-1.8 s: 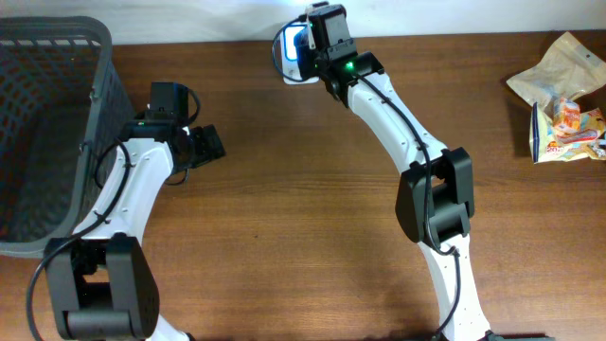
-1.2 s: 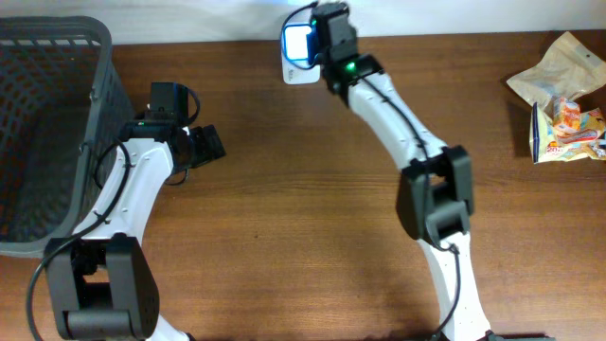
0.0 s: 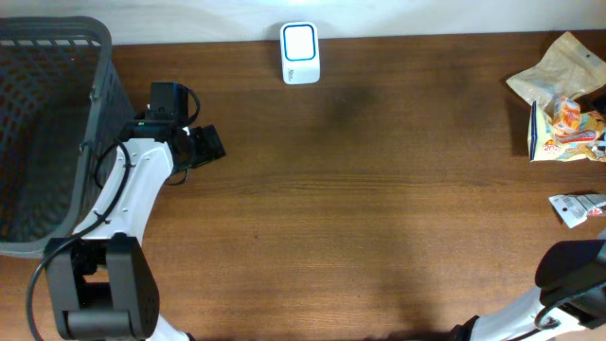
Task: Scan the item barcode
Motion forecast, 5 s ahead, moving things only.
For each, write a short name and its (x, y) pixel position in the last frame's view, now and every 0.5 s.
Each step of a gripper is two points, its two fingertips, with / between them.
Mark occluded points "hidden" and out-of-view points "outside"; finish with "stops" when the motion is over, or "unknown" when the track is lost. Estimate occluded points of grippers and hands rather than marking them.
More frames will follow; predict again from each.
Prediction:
small silver and red sachet: (580, 208) (580, 209) (577, 188) (575, 174) stops
robot's right gripper: outside (604, 240)/(604, 240) (571, 196)/(571, 196) (588, 188)/(588, 188) outside (414, 208)/(452, 225) (376, 231)/(416, 229) (376, 233)/(414, 198) (396, 221)/(444, 194) (421, 209)/(470, 200) (427, 207)/(478, 201)

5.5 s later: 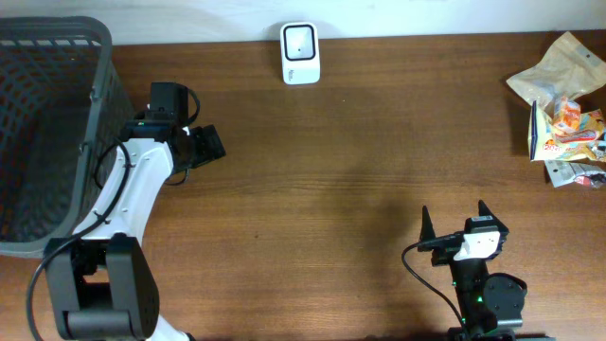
robot's left gripper: (173, 167)/(215, 150) (191, 150)/(238, 147) (170, 214)/(221, 217) (154, 213)/(205, 212) (148, 218)/(200, 214) stops

